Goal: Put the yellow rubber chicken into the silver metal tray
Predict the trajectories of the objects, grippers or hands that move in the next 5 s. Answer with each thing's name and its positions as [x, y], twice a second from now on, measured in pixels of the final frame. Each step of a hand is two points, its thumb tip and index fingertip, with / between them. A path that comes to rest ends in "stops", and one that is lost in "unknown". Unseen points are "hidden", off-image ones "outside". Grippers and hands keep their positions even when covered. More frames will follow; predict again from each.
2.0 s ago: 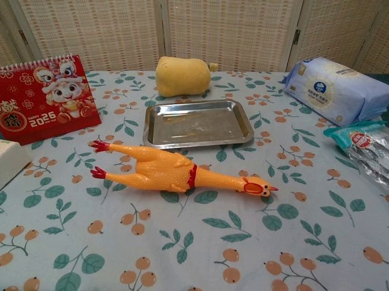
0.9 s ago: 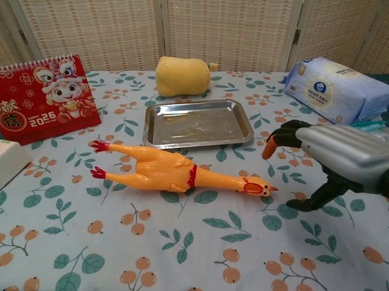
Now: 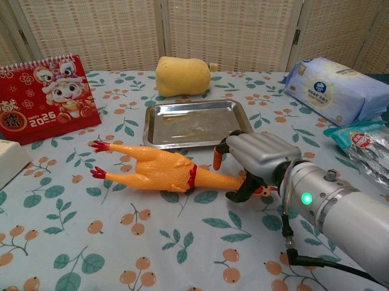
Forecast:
yellow rubber chicken: [175, 172] [175, 173] [170, 180] [157, 160] [134, 149] [109, 146] [108, 141] [108, 132] [111, 135] [114, 129] [120, 135]
left robot hand: outside outside outside outside outside [63, 153]/[110, 97] [86, 160]/[131, 107] [105, 152]/[140, 115] [113, 145]/[131, 116] [117, 141]/[133, 111] [115, 142]/[153, 90]
right robot hand: [227, 195]/[216, 169] [227, 197]/[223, 178] [221, 192]/[219, 176] [210, 175]/[209, 158] [190, 164]/[190, 147] [169, 159]/[169, 142] [167, 155]/[167, 136] [166, 152]/[166, 133] [166, 152]/[166, 130] [169, 146]/[168, 126] [171, 150]/[171, 130]

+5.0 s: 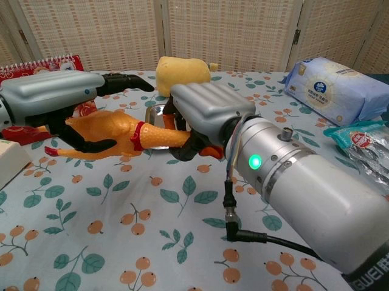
yellow rubber chicken: [120, 135] [121, 131] [123, 127] [129, 122] [139, 119] [144, 125] [163, 122] [189, 118] [203, 112] [202, 113] [209, 116]
left robot hand: [115, 142]/[153, 90] [106, 147]/[145, 96] [103, 140]/[128, 105] [109, 133]/[133, 100] [112, 131]/[150, 79] [110, 137]/[148, 73] [93, 124]/[128, 59] [77, 109]/[103, 47] [80, 118]/[105, 62] [84, 120]/[108, 67] [85, 119]/[108, 67]
right robot hand: [171, 150]/[171, 130] [171, 142]/[171, 124] [173, 139]/[174, 122] [173, 141]/[173, 121] [174, 140]/[174, 121] [180, 139]/[179, 119] [196, 134]/[195, 114] [216, 128]/[216, 111] [224, 123]/[222, 100] [218, 126]/[210, 86] [216, 131]/[203, 81]

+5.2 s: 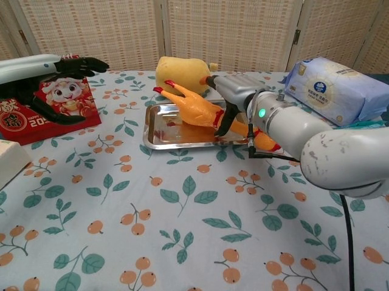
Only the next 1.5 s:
left robot hand: [84, 118]/[108, 67] [65, 116]/[91, 60] outside outside
right robot hand: [216, 134]/[201, 82] [237, 115]/[217, 50] outside outside

